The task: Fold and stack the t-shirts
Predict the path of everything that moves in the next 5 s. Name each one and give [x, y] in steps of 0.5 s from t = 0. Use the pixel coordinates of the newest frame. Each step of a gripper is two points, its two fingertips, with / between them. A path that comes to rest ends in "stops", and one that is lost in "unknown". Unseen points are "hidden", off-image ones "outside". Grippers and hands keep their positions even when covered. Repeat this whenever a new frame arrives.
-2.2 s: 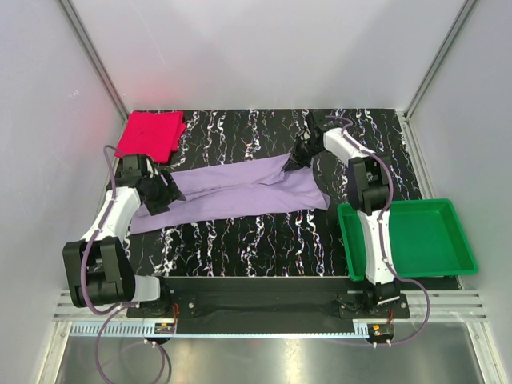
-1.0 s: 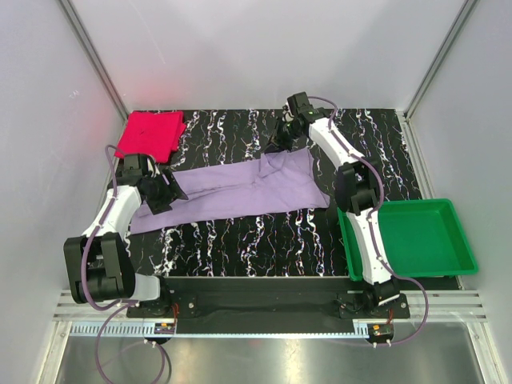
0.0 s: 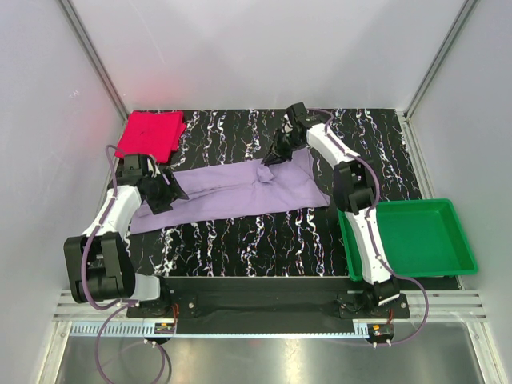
robot's left gripper: [172, 207]/[187, 197] [168, 210]/[183, 199] [170, 210]/[184, 199] [188, 198]/[204, 190] [206, 182]/[222, 176] [185, 192]/[188, 189] [194, 200]/[194, 200] [190, 192]/[191, 191] [166, 184]/[171, 180] [169, 209]/[173, 206] [142, 191]/[147, 186]
robot's right gripper: [263, 164]/[264, 165] [275, 168]/[285, 173] [252, 152]/[263, 160] [272, 150]/[284, 158] [303, 168]/[311, 173] [300, 179]/[308, 183] [300, 185]/[308, 189] [301, 189]/[308, 193] stops

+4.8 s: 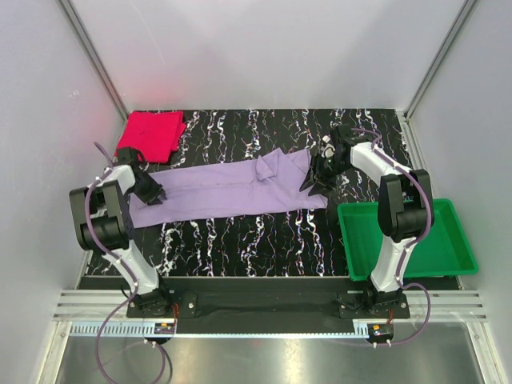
purple t-shirt: [231, 190] [230, 190] [229, 190] [229, 190] [228, 190] [228, 190] [228, 190] [227, 194] [227, 201] stops
robot's left gripper: [161, 202]/[164, 198] [124, 189]/[131, 181] [132, 224]/[139, 214] [128, 223]/[134, 215] [131, 222]/[131, 222] [127, 218]/[127, 218] [132, 212]/[132, 212] [128, 217]/[128, 217] [127, 233]/[127, 233] [127, 239]/[129, 236] [122, 223]/[133, 209]
robot's right gripper: [301, 190]/[308, 194] [301, 196]/[309, 200] [307, 197]/[319, 202] [307, 196]/[319, 200] [309, 196]/[320, 200] [311, 197]/[323, 200] [316, 199]/[316, 199] [319, 211]/[319, 211] [328, 215]/[328, 215] [328, 215]/[328, 215] [321, 200]/[336, 204]

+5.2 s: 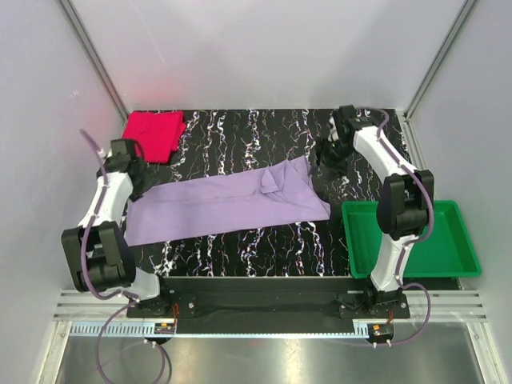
robot's left gripper: [142, 195]/[154, 184] [205, 183]/[216, 179] [211, 189]/[222, 186] [210, 191]/[221, 188] [210, 189]/[221, 186] [210, 188]/[221, 185] [209, 187]/[220, 184] [210, 189]/[220, 186] [208, 189]/[219, 186] [206, 190]/[218, 187] [204, 192]/[216, 189]
robot's right gripper: [309, 176]/[324, 181] [287, 182]/[287, 182] [286, 190]/[286, 190] [268, 169]/[268, 169] [272, 169]/[272, 169] [275, 181]/[275, 181] [241, 162]/[241, 162] [278, 176]/[278, 176] [273, 184]/[273, 184] [253, 183]/[253, 183] [253, 182]/[253, 182]

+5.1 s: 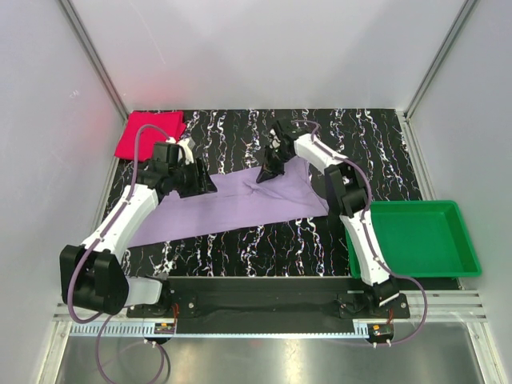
purple t-shirt: [228, 202] [228, 202] [228, 202] [229, 202] [242, 197] [271, 187] [274, 183] [279, 192] [288, 204] [290, 207] [291, 207]
robot's left gripper: [203, 192]/[216, 189] [197, 186]/[210, 183] [182, 197]/[197, 194] [182, 199]/[198, 197] [185, 200]/[201, 199] [173, 202]/[191, 199] [165, 202]/[184, 197] [164, 205]/[183, 199] [170, 204]/[189, 201] [194, 208]/[211, 205] [199, 213]/[215, 211]
robot's right gripper: [258, 182]/[258, 182] [280, 175]/[297, 180] [256, 178]/[273, 193] [262, 183]/[274, 200] [281, 171]/[301, 180] [299, 155]/[322, 156] [240, 177]/[265, 180] [226, 203]/[250, 202] [249, 237]/[273, 228] [275, 183]/[302, 183] [300, 148]/[322, 155]

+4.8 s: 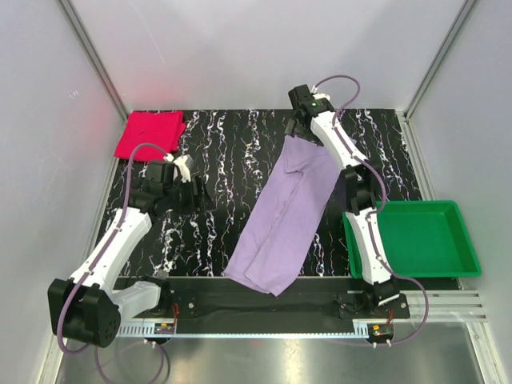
purple t-shirt: [291, 208] [289, 206] [271, 202] [266, 201] [266, 201] [266, 201] [266, 201] [266, 201] [266, 201] [267, 201] [269, 205]
robot's left gripper: [199, 209]/[215, 207] [200, 214]/[217, 212] [201, 213]/[218, 209] [216, 231]/[232, 227] [226, 261]/[240, 257] [227, 267]/[240, 263] [224, 271]/[237, 267] [226, 273]/[239, 269] [228, 275]/[241, 272] [235, 279]/[236, 278] [235, 279]/[235, 279]
robot's right gripper: [295, 137]/[318, 144] [296, 153]/[318, 158] [254, 142]/[274, 144] [273, 134]/[296, 138] [290, 236]/[307, 237] [294, 275]/[304, 277] [296, 275]/[305, 276] [291, 271]/[301, 272] [292, 272]/[301, 273] [298, 274]/[298, 274] [306, 281]/[306, 281]

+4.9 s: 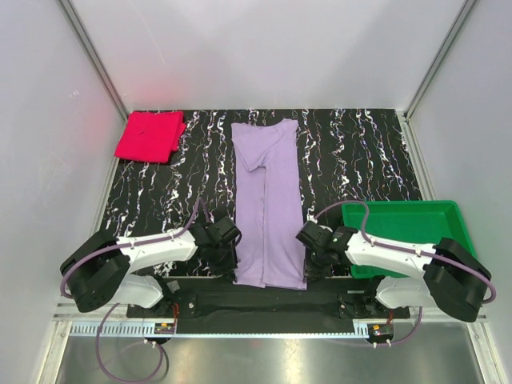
purple t-shirt: [269, 205] [269, 205] [268, 189] [268, 179] stops
robot's left gripper: [235, 279]/[235, 279] [237, 274]/[237, 274] [244, 244]/[244, 244] [238, 201]/[238, 201] [237, 188]/[237, 188] [236, 187]/[240, 185] [222, 173]/[237, 168] [228, 199]/[239, 196] [240, 189]/[250, 185] [238, 160]/[249, 155] [229, 184]/[243, 180]
robot's right gripper: [306, 281]/[306, 281] [306, 279]/[306, 279] [310, 240]/[310, 240] [303, 196]/[303, 196] [295, 178]/[295, 178] [296, 177]/[296, 177] [285, 162]/[301, 165] [282, 183]/[294, 185] [280, 181]/[289, 183] [282, 173]/[290, 176] [288, 175]/[301, 178]

